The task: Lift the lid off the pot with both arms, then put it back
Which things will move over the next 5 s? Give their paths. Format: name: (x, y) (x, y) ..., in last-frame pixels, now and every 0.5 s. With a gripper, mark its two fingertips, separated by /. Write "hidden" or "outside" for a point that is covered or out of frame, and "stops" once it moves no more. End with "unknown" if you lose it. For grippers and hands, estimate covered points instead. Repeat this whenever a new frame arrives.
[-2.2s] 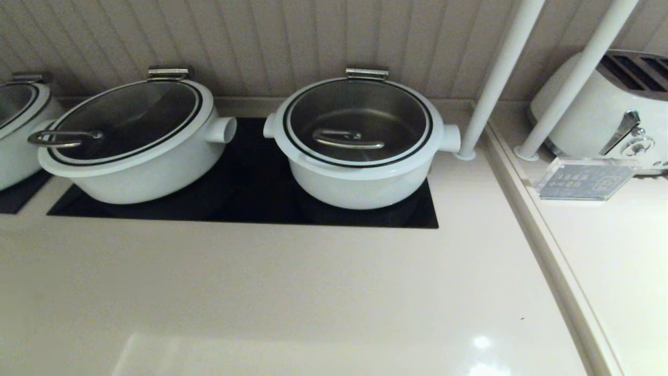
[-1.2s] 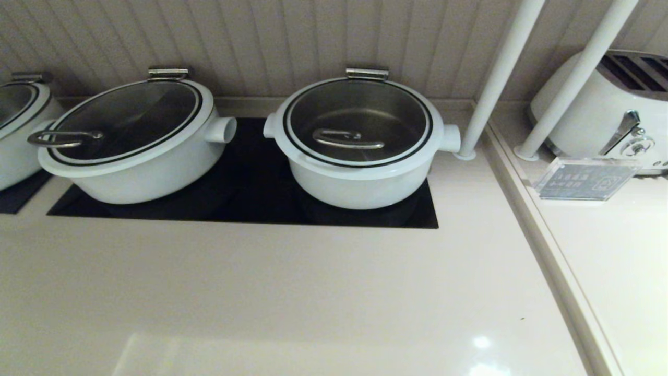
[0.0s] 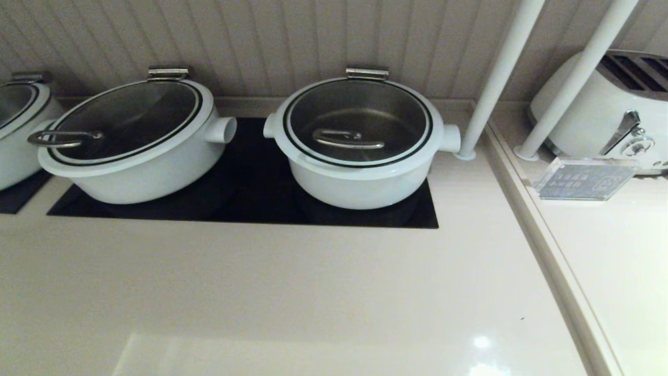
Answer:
right gripper: outside outside outside outside (639, 207)/(637, 216) (536, 188)/(534, 196) (433, 169)/(431, 176) (407, 165)/(405, 172) (392, 161)/(390, 168) (368, 167)/(366, 175) (356, 166)/(354, 173)

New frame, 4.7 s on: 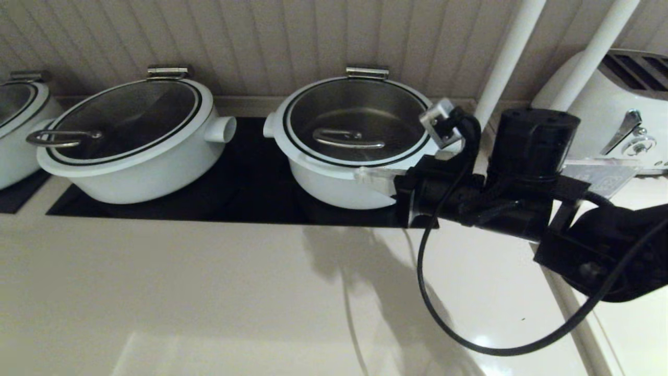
right gripper: (357, 170)/(355, 178) (356, 163)/(354, 170) (355, 156)/(353, 162) (353, 151)/(352, 157) (354, 143)/(352, 148) (357, 132)/(355, 138) (362, 122)/(360, 128) (372, 113)/(369, 119) (371, 108)/(368, 115) (356, 137)/(353, 144) (345, 161)/(342, 168)

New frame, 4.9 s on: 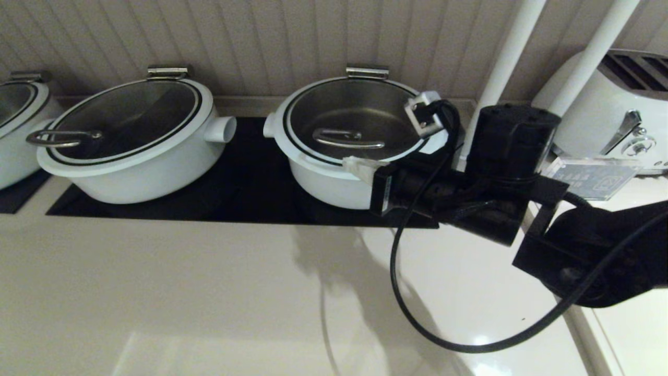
glass pot lid with white rim: (358, 125) (358, 125) (358, 125) (359, 122) (358, 118) (357, 116) stops
left gripper: outside outside outside outside outside (10, 371)/(17, 374) (62, 267)/(71, 273) (151, 231)/(159, 238) (236, 203)/(242, 209) (287, 169)/(292, 174) (313, 148)/(318, 152)
right gripper: (345, 159)/(342, 166) (343, 166)/(341, 172) (343, 147)/(341, 153) (348, 131)/(346, 137) (351, 119)/(349, 124) (351, 114)/(349, 119) (351, 108)/(349, 114) (352, 104)/(350, 109) stops

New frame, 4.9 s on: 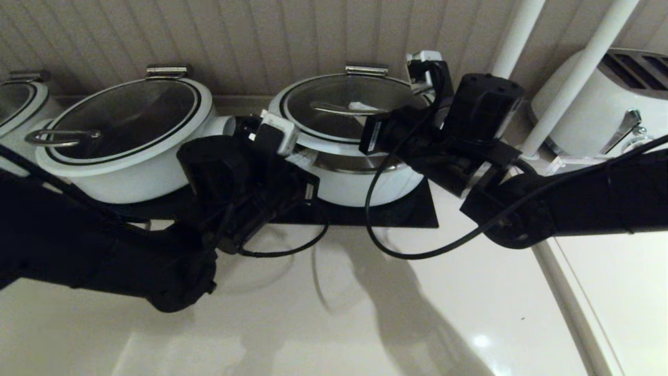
left gripper: (312, 149)/(317, 154) (315, 143)/(320, 147) (318, 138)/(323, 143) (321, 134)/(326, 139) (324, 133)/(329, 137) stops
right gripper: (352, 102)/(350, 108) (353, 101)/(351, 106) (360, 100)/(358, 106) (370, 99)/(367, 106) (387, 101)/(384, 108) (410, 104)/(407, 111) (415, 152)/(412, 158) (406, 165)/(403, 171) (398, 159)/(395, 165) (395, 150)/(391, 156) (397, 139)/(394, 145)

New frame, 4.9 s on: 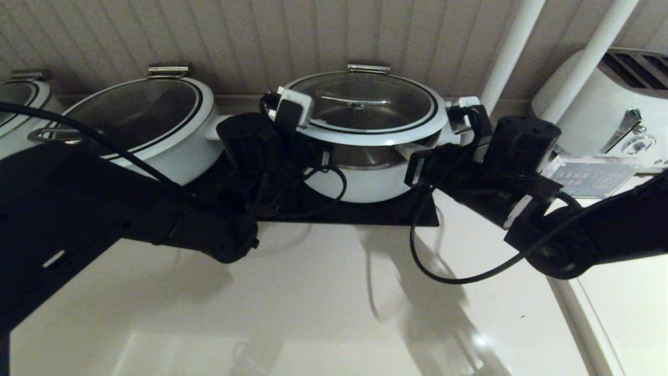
glass pot lid with white rim: (361, 106) (360, 105) (359, 103) (358, 101) (358, 99) (358, 97) (359, 95) (359, 94) stops
left gripper: (325, 129)/(330, 134) (325, 129)/(330, 134) (322, 130)/(327, 134) (320, 130)/(325, 135) (314, 136)/(319, 140) (295, 165)/(301, 169) (227, 229)/(234, 234) (113, 295)/(121, 299) outside outside outside
right gripper: (397, 141)/(394, 146) (398, 129)/(394, 135) (398, 122)/(395, 128) (398, 116)/(395, 121) (398, 111)/(395, 116) (398, 107)/(395, 112) (399, 103)/(396, 108) (399, 101)/(396, 106) (400, 99)/(397, 104) stops

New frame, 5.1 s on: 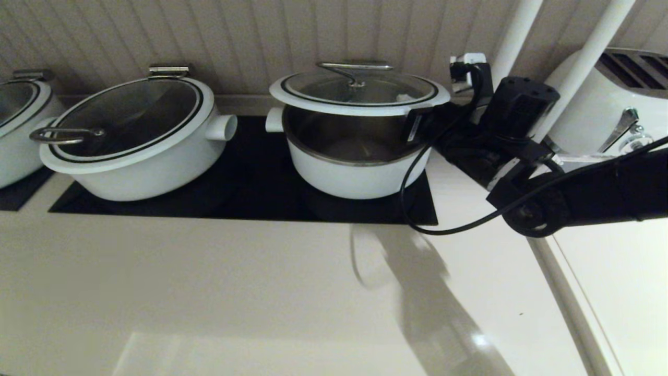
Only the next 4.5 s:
glass pot lid with white rim: (360, 90) (360, 88) (361, 80) (362, 64) (364, 44) (365, 24) (367, 12) (368, 7) stops
right gripper: (401, 95)/(398, 100) (403, 90)/(399, 96) (408, 80)/(404, 85) (414, 61)/(410, 66) (420, 40)/(415, 45) (426, 20)/(421, 25) (431, 7)/(426, 12) (433, 2)/(428, 7) (435, 1)/(430, 6) (451, 7)/(445, 12)

